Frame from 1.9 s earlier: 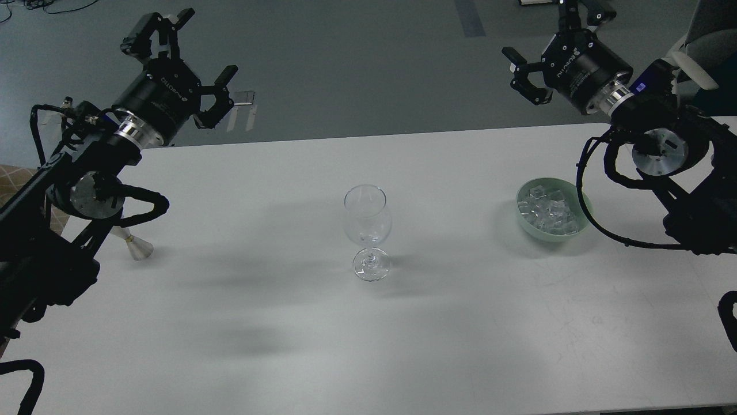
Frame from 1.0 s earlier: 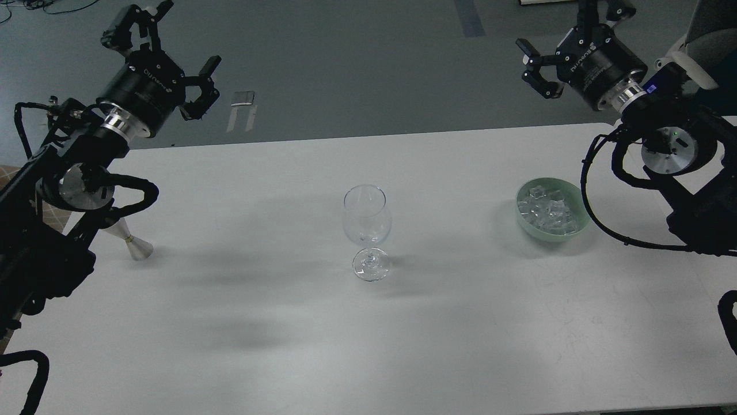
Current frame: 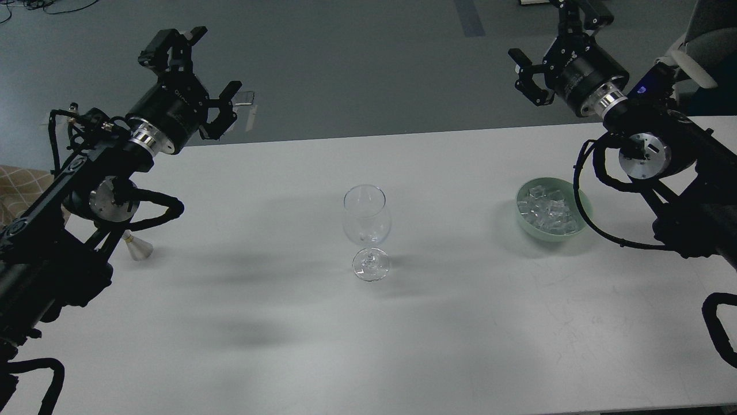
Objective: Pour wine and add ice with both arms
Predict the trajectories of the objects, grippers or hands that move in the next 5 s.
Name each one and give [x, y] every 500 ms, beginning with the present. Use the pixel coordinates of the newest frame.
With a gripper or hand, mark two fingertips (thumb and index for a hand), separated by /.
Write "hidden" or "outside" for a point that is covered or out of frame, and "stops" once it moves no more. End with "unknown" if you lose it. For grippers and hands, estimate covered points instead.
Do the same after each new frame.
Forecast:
left robot hand: [238, 83]/[205, 29] [239, 80]/[204, 26] [240, 77]/[204, 22] [242, 76]/[206, 20] [242, 76]/[206, 20] [243, 77]/[207, 21] [237, 79]/[200, 24] [230, 80]/[192, 25] [204, 73]/[165, 17] [142, 112]/[88, 53] [117, 203]/[58, 163]
right robot hand: [511, 52]/[548, 0] [506, 52]/[544, 0] [502, 48]/[541, 0] [498, 48]/[538, 0] [497, 48]/[538, 0] [493, 46]/[534, 0] [484, 47]/[525, 0] stops
robot's left gripper: [202, 31]/[235, 80] [202, 28]/[236, 77] [201, 24]/[236, 74] [203, 22]/[238, 73] [204, 22]/[238, 73] [205, 24]/[239, 74] [197, 27]/[232, 77] [191, 28]/[227, 78] [160, 13]/[198, 67] [84, 60]/[134, 113] [62, 189]/[116, 223]
robot's right gripper: outside/[511, 52] outside/[506, 53] outside/[504, 48] outside/[498, 49] outside/[498, 50] outside/[492, 47] outside/[485, 48] stops

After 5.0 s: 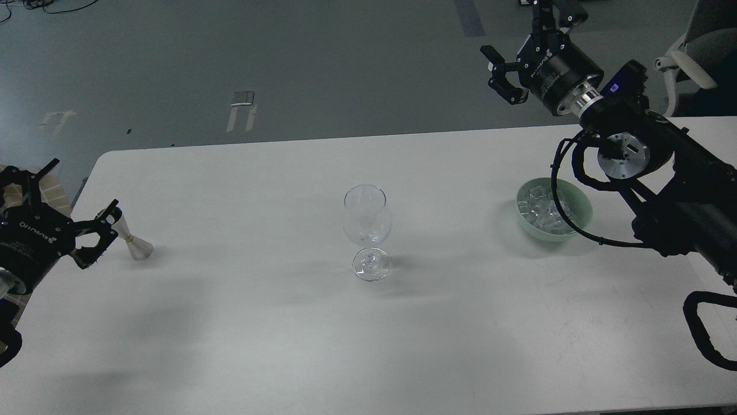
metal jigger: [124, 234] [124, 234] [124, 234] [124, 234] [124, 234] [124, 234] [125, 234] [125, 233] [127, 231] [129, 227] [132, 217]
left robot hand: [116, 202]/[58, 161] [129, 229]/[72, 199] [141, 256]/[87, 236] [144, 250]/[90, 234] [142, 241]/[93, 228] [144, 236]/[96, 227] [147, 233]/[104, 231] [143, 232]/[110, 233] [141, 228]/[114, 230] [140, 225]/[118, 227] [141, 216]/[124, 219]
robot's left gripper: [60, 184]/[114, 218] [99, 247]/[149, 270] [89, 242]/[138, 259] [90, 232]/[139, 248] [95, 229]/[137, 241] [98, 224]/[138, 236] [118, 225]/[145, 233] [119, 231]/[141, 237] [118, 221]/[140, 227] [128, 222]/[136, 224] [131, 213]/[136, 214]

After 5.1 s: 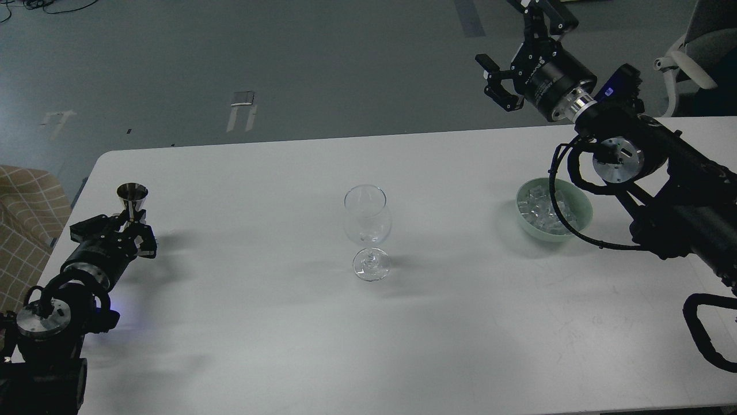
metal jigger: [134, 213] [161, 174] [178, 186] [191, 185] [216, 185] [249, 184] [268, 189] [285, 193] [295, 186] [303, 185] [313, 186]
left robot hand: [143, 212]/[126, 214] [174, 174]/[154, 176] [191, 184]/[171, 186] [205, 184]/[184, 185] [230, 185]/[209, 185] [263, 185]/[243, 182] [283, 190]/[262, 185] [297, 198]/[275, 189] [305, 194]/[285, 181] [311, 195]/[291, 180] [319, 196]/[301, 180]
right robot hand: [478, 56]/[509, 0] [478, 58]/[509, 0] [479, 62]/[508, 3] [477, 64]/[506, 5] [476, 65]/[505, 6] [478, 68]/[506, 11] [478, 70]/[506, 12] [478, 74]/[506, 16] [477, 77]/[505, 19] [478, 82]/[504, 25] [478, 83]/[504, 27]
robot's left gripper: [136, 208]/[142, 209] [167, 169]/[173, 171] [182, 182]/[188, 184] [196, 178]/[203, 182] [223, 183]/[230, 186] [259, 177]/[265, 182] [275, 182]/[281, 187] [292, 185]/[297, 190] [303, 176]/[308, 181] [316, 178]/[321, 184] [321, 177]/[326, 184]
robot's right gripper: [506, 3]/[479, 58] [507, 6]/[479, 60] [507, 10]/[480, 64] [506, 11]/[479, 65] [505, 13]/[478, 66] [506, 16]/[479, 69] [505, 20]/[479, 72] [505, 23]/[479, 75] [505, 26]/[479, 77] [504, 32]/[479, 83] [504, 34]/[479, 84]

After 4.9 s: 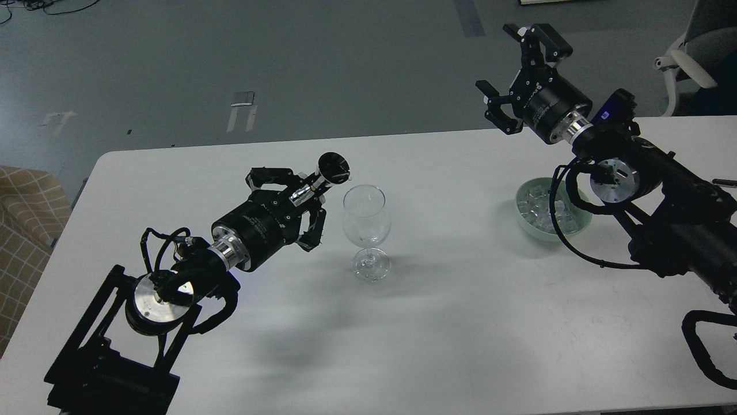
metal jigger: [313, 186] [316, 188] [316, 187] [321, 189] [325, 189] [322, 184] [319, 178] [317, 175] [316, 169] stops
left robot hand: [319, 196]/[301, 180] [320, 197]/[303, 180] [319, 196]/[303, 178] [323, 198]/[308, 179] [325, 200]/[312, 180] [321, 194]/[311, 175] [317, 189]/[310, 170] [314, 185]/[309, 167] [311, 178]/[308, 160] stops
right robot hand: [478, 83]/[504, 27] [477, 85]/[503, 29] [477, 86]/[504, 31] [476, 86]/[503, 31] [475, 87]/[502, 32] [473, 89]/[499, 34] [470, 92]/[496, 37] stops
robot's left gripper: [320, 177]/[325, 183] [319, 176]/[324, 182] [319, 173]/[324, 180] [324, 180]/[328, 187] [326, 178]/[329, 185] [319, 175]/[322, 182] [319, 167]/[321, 175] [315, 162]/[318, 169] [314, 155]/[316, 163] stops
robot's right gripper: [504, 34]/[479, 84] [504, 36]/[478, 86] [504, 37]/[479, 87] [503, 36]/[478, 87] [502, 38]/[478, 88] [497, 40]/[472, 90] [495, 44]/[472, 94] stops

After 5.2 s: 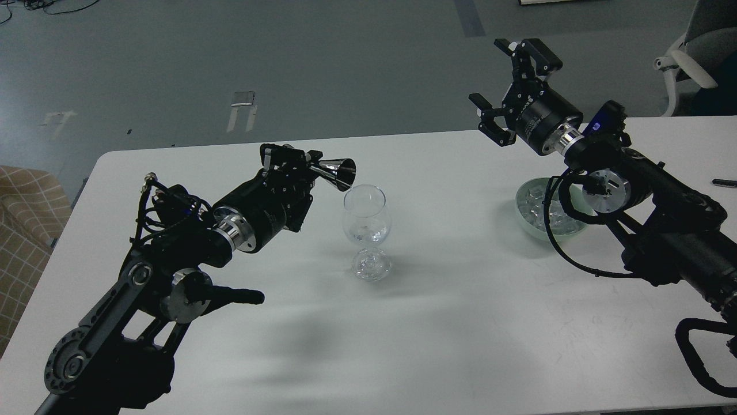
metal jigger: [319, 168] [323, 169] [325, 160] [312, 147] [278, 150] [242, 178] [213, 199] [196, 212] [189, 221] [191, 224] [195, 227]
left robot hand: [312, 176]/[311, 157] [315, 177]/[317, 158] [316, 169]/[321, 150] [305, 157]/[306, 138] [277, 158]/[270, 143] [247, 182]/[234, 175] [223, 201]/[205, 199] [205, 211]/[187, 212] [199, 218]/[178, 219] [201, 220]/[176, 220] [205, 224]/[175, 222]
right robot hand: [471, 96]/[496, 41] [471, 98]/[496, 44] [471, 99]/[496, 45] [472, 101]/[496, 47] [472, 103]/[496, 50] [471, 105]/[496, 52] [471, 107]/[495, 54] [470, 109]/[493, 56] stops
robot's left gripper: [318, 155]/[319, 163] [320, 153]/[320, 161] [324, 147]/[324, 154] [325, 145]/[325, 153] [257, 106]/[265, 115] [236, 176]/[245, 182] [202, 202]/[213, 207] [184, 208]/[198, 214] [181, 212]/[198, 218] [180, 213]/[199, 220] [180, 213]/[206, 223]
robot's right gripper: [496, 48]/[473, 97] [496, 50]/[473, 99] [496, 51]/[473, 100] [496, 54]/[473, 103] [496, 55]/[473, 103] [496, 57]/[473, 105] [496, 60]/[473, 108] [495, 62]/[473, 110] stops

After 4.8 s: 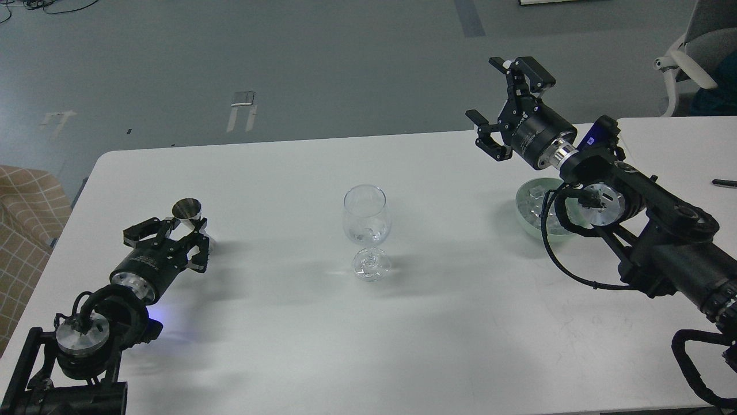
left robot hand: [204, 221]/[176, 221] [208, 229]/[174, 224] [194, 263]/[145, 243] [158, 250]/[106, 221] [166, 209]/[120, 171] [174, 197]/[130, 155] [176, 195]/[132, 153] [178, 194]/[135, 152] stops
right robot hand: [468, 112]/[489, 60] [468, 112]/[489, 60] [472, 113]/[495, 61] [558, 98]/[553, 53] [606, 139]/[574, 127] [604, 174]/[563, 180] [587, 187]/[553, 192] [575, 196]/[546, 202] [568, 198]/[540, 203] [565, 201]/[545, 204] [561, 201]/[547, 203]
robot's left gripper: [181, 213]/[204, 222] [168, 221]/[212, 238] [138, 250]/[185, 267] [107, 220]/[154, 248] [121, 158]/[162, 195] [128, 157]/[168, 195] [131, 157]/[171, 194] [133, 155]/[173, 193] stops
robot's right gripper: [491, 65]/[469, 113] [490, 65]/[469, 113] [500, 64]/[479, 112] [558, 58]/[563, 98] [582, 145]/[621, 145] [556, 190]/[585, 185] [545, 204]/[573, 199] [546, 206]/[571, 201] [541, 208]/[565, 203] [545, 208]/[564, 205] [549, 206]/[556, 205]

